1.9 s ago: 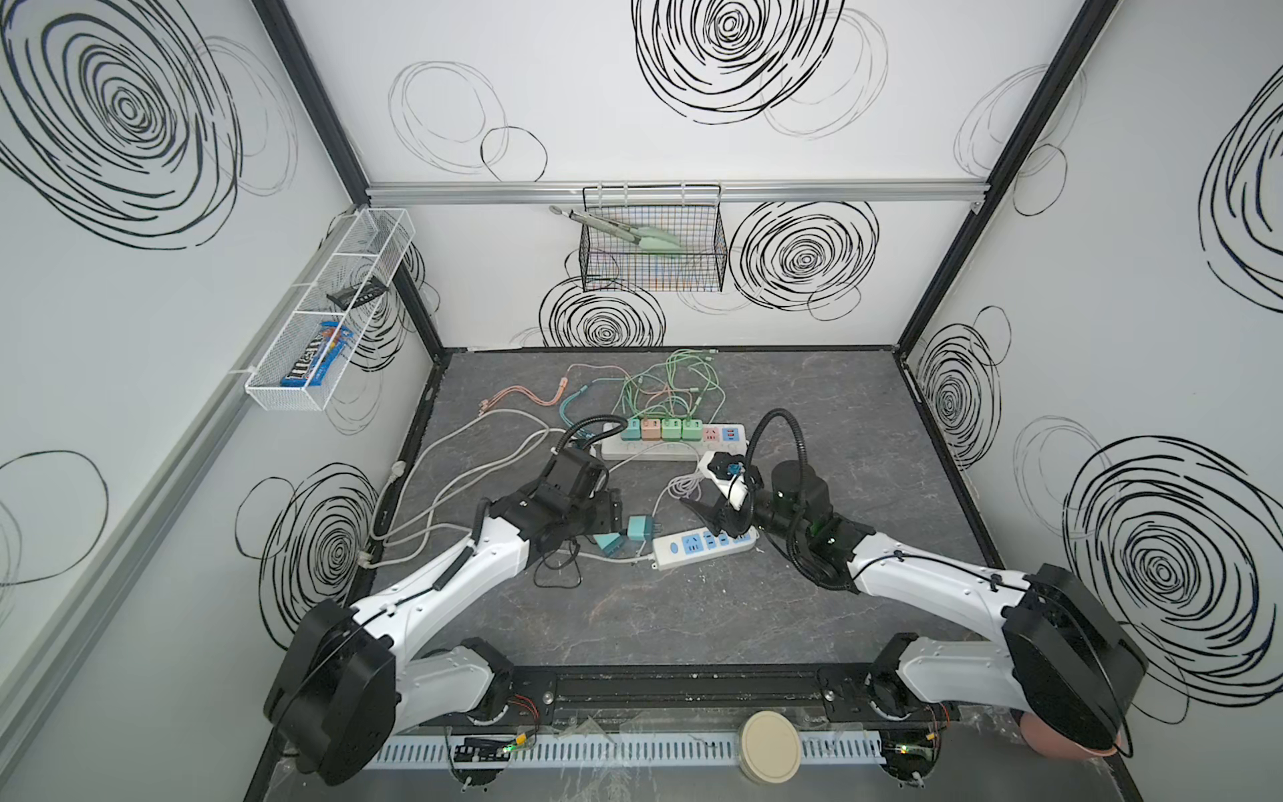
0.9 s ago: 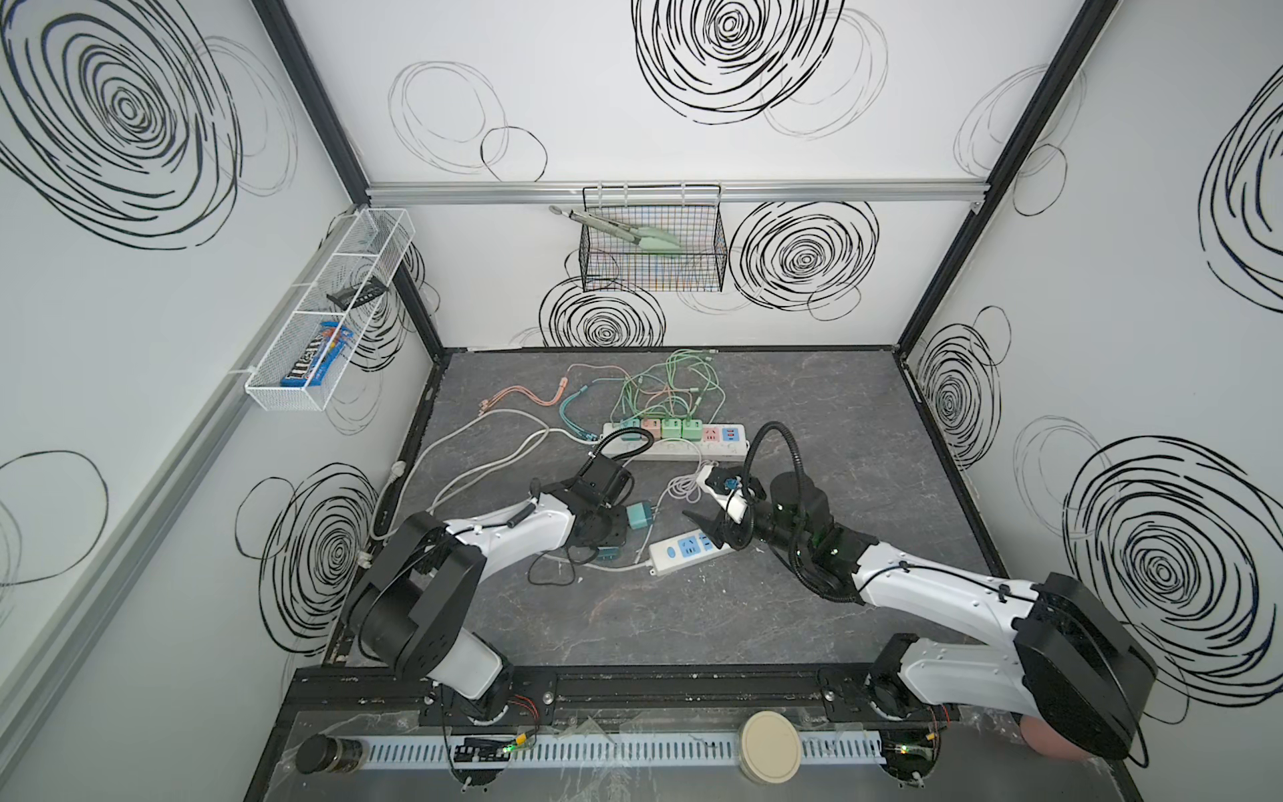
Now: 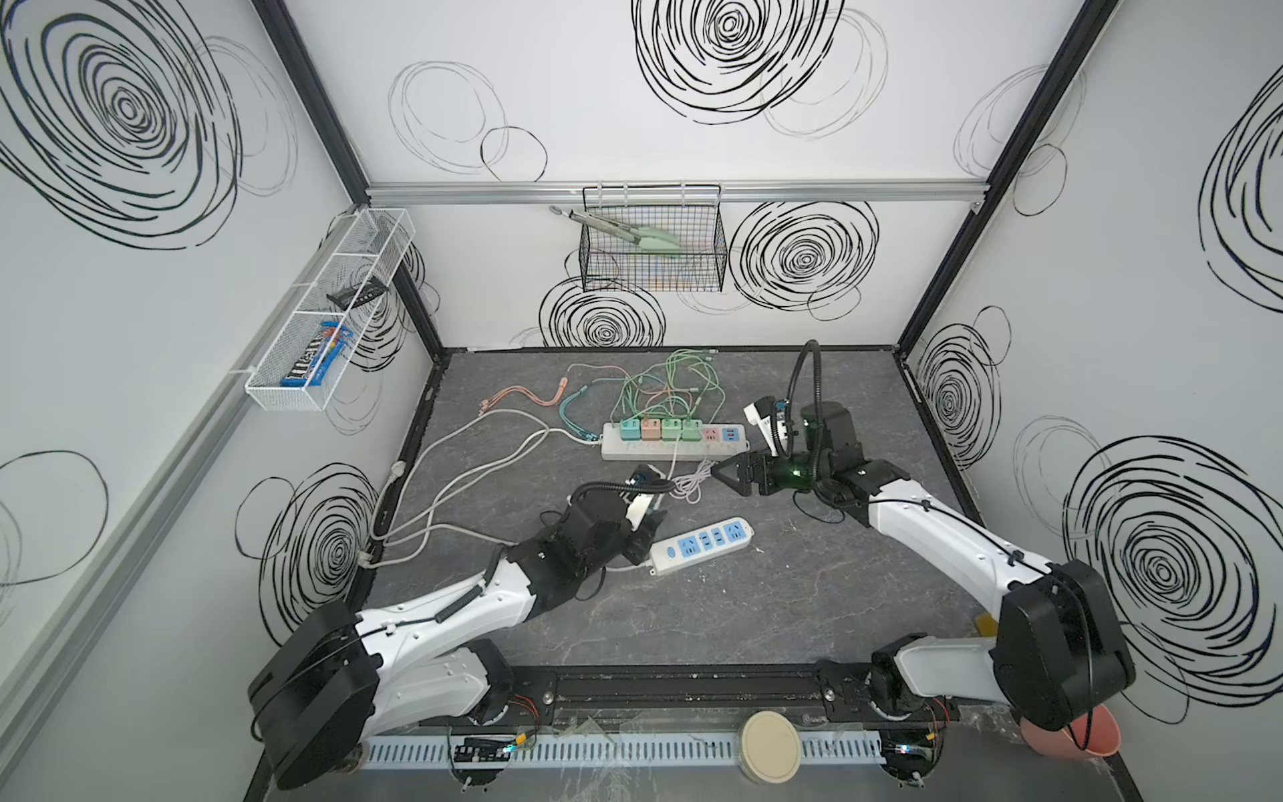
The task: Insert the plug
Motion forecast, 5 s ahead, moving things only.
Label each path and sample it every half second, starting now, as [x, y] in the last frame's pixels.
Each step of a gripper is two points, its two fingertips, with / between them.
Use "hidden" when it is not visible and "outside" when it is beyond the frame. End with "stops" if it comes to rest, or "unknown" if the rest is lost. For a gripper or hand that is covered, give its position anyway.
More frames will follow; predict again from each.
teal plug with white cable: hidden hidden hidden hidden [728, 493] [731, 501] [751, 513] hidden hidden hidden hidden
thin white cable: [686, 487] [687, 487] [688, 487] [688, 487] [688, 489] [688, 489] [697, 486] [718, 483] [742, 479] [749, 480] [752, 481]
left gripper: [668, 481]/[648, 469] [709, 505]/[696, 489] [719, 506]/[706, 488] [723, 505]/[709, 490] [692, 558]/[668, 531] [684, 587]/[670, 556] [664, 558]/[656, 532] [705, 558]/[694, 537] [762, 569]/[748, 551] [767, 552]/[755, 534] [764, 541]/[755, 524]
right gripper: [712, 469]/[738, 491] [715, 484]/[729, 510] [706, 492]/[718, 518] [705, 496]/[716, 519] [710, 483]/[728, 503] [715, 486]/[735, 502] [733, 494]/[753, 508] [768, 494]/[787, 510] [806, 493]/[824, 511] [827, 477]/[840, 499] [833, 469]/[844, 494]

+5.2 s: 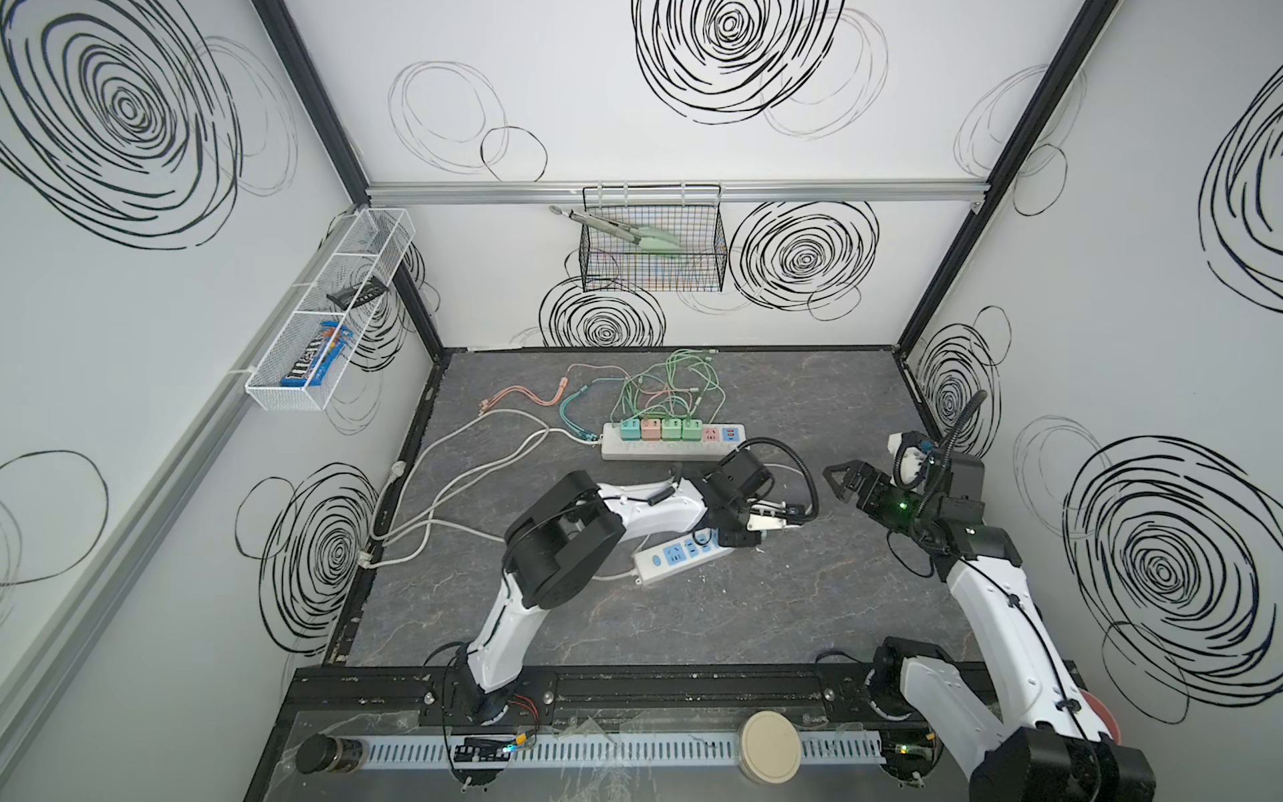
thin white cable: [750, 481] [726, 479] [718, 483] [710, 483] [702, 483] [686, 490] stops
left gripper: [758, 541]/[750, 525] [738, 527]/[730, 509] [720, 519]/[710, 501] [719, 515]/[705, 491] [718, 511]/[700, 481] [651, 551]/[634, 523] [614, 564]/[612, 531] stops
right gripper: [826, 471]/[838, 497] [778, 485]/[804, 513] [732, 511]/[766, 535] [727, 504]/[753, 526] [722, 497]/[740, 517] [706, 508]/[714, 529] [713, 546]/[723, 566] stops

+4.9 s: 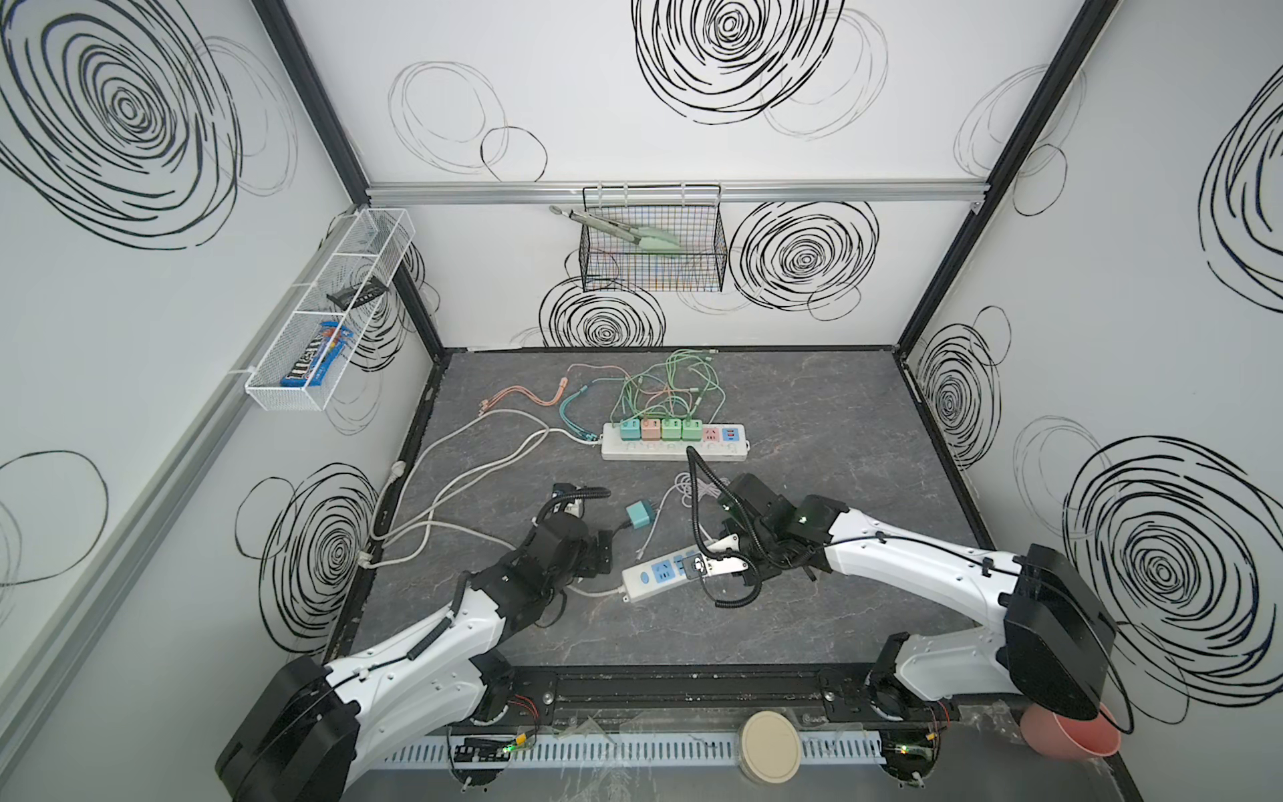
left gripper: [611, 567]/[609, 533] [611, 567]/[609, 533] [611, 568]/[610, 534] [612, 567]/[612, 533] [614, 558]/[613, 524] [615, 550]/[613, 516] [625, 545]/[620, 515] [640, 542]/[631, 518] [650, 534]/[635, 515] [652, 521]/[629, 505] [639, 521]/[618, 503]
right gripper: [704, 549]/[714, 569] [704, 549]/[714, 569] [707, 551]/[718, 571] [714, 549]/[726, 571] [713, 551]/[725, 574] [712, 560]/[723, 585] [722, 538]/[735, 570] [739, 496]/[758, 537] [754, 467]/[774, 514] [766, 457]/[780, 505] [766, 457]/[780, 505]

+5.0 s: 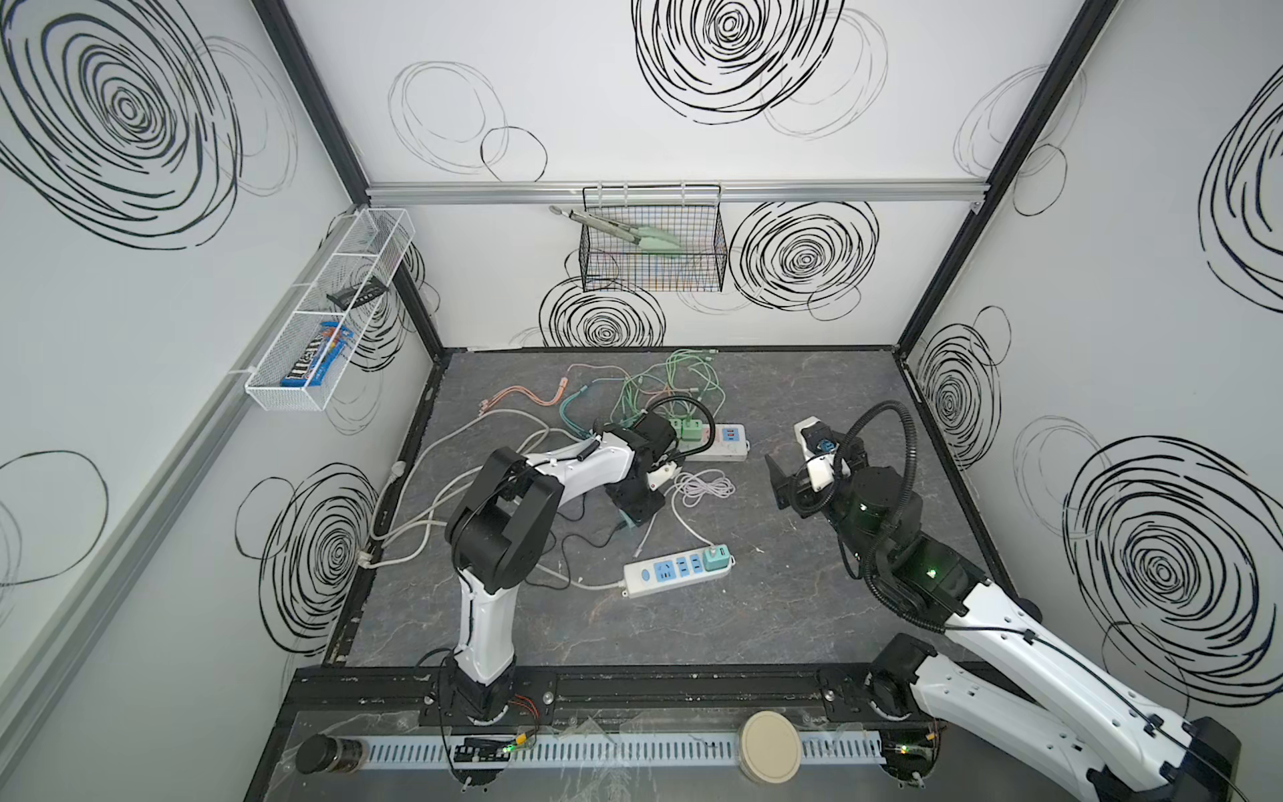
teal plug with black cable: [628, 515] [628, 465] [629, 415] [614, 432] [598, 448] [591, 455] [590, 455] [589, 455] [589, 457] [586, 459] [603, 456]
thin black cable: [573, 543] [598, 518] [623, 493] [628, 494] [632, 495] [629, 494] [623, 492] [616, 489] [610, 484] stops
left gripper: [639, 521]/[618, 503] [635, 474]/[626, 453] [631, 427]/[634, 403] [613, 445]/[614, 420] [595, 462]/[595, 436] [587, 469]/[587, 443] [586, 469]/[586, 443] [585, 469]/[585, 443] [585, 471]/[585, 445] [572, 484]/[574, 425] [546, 486]/[550, 442]
right gripper: [766, 457]/[780, 505] [728, 480]/[753, 523] [690, 503]/[726, 541] [665, 514]/[705, 551] [639, 525]/[684, 560] [622, 513]/[660, 546] [610, 485]/[635, 518] [598, 457]/[609, 489] [586, 453]/[596, 476] [582, 451]/[592, 475] [603, 446]/[608, 470]

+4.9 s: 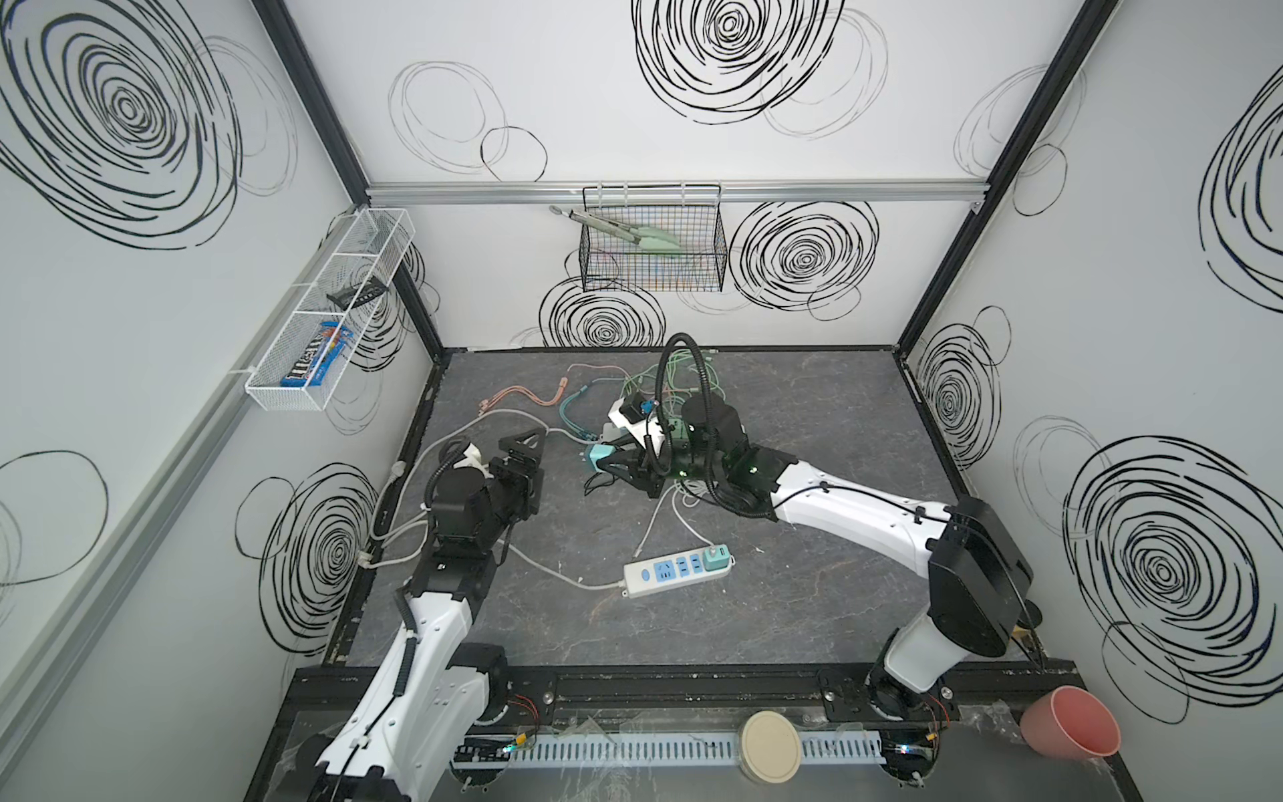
thin black cable: [601, 481] [609, 483] [629, 477] hidden hidden hidden [595, 503] stops
left gripper: [537, 477]/[541, 431] [579, 519]/[583, 483] [608, 515]/[609, 476] [607, 503]/[606, 464] [586, 486]/[583, 448] [573, 491]/[567, 455] stops
right gripper: [599, 445]/[605, 469] [615, 447]/[618, 471] [623, 437]/[623, 461] [634, 465]/[638, 486] [647, 518]/[659, 534] [660, 549]/[676, 563] [666, 557]/[684, 571] [668, 561]/[686, 575] [668, 561]/[686, 575] [662, 564]/[680, 579] [657, 568]/[675, 582]

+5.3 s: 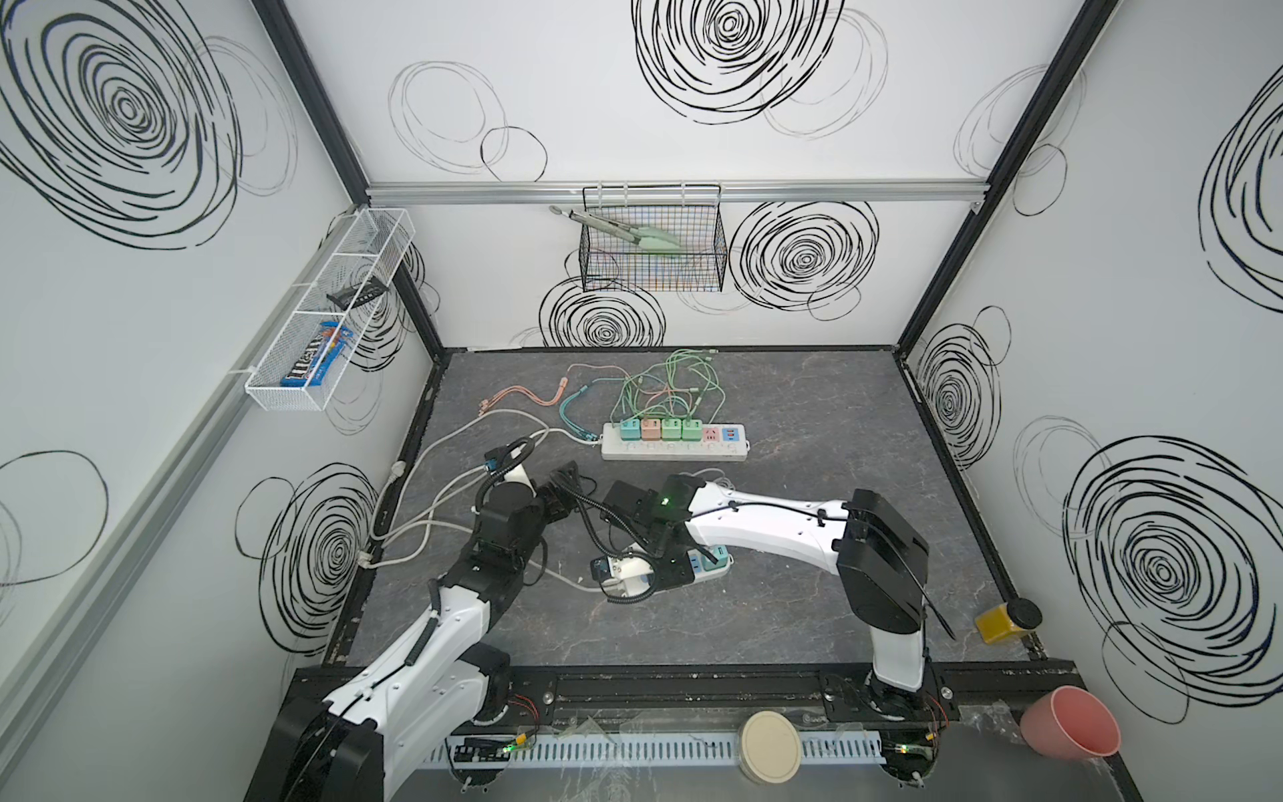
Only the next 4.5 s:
white power strip with blue sockets: [678, 571] [683, 556] [689, 541] [692, 535] stops
teal plug with white cable: [716, 555] [721, 542] [726, 529] [728, 523] stops
thin white cable: [694, 495] [694, 494] [694, 492] [695, 490] [696, 489] [704, 476] [718, 453] [781, 446] [799, 454] [800, 453]
thin black cable: [597, 513] [607, 517] [616, 522] [621, 526] [620, 529] [620, 523] [621, 513] [624, 505] [617, 500] [603, 501]
left gripper: [577, 499]/[573, 463] [587, 502]/[583, 468] [597, 504]/[592, 473] [609, 511]/[603, 480] [617, 519]/[611, 489] [610, 515]/[604, 486] [595, 503]/[587, 475] [586, 496]/[579, 470] [582, 474]/[575, 449] [583, 455]/[573, 427]
right gripper: [654, 569]/[672, 583] [660, 544]/[684, 560] [667, 519]/[697, 537] [725, 455]/[745, 484] [737, 462]/[753, 492] [732, 472]/[746, 498] [752, 439]/[756, 465] [802, 429]/[808, 453] [826, 429]/[829, 452] [834, 431]/[834, 455]

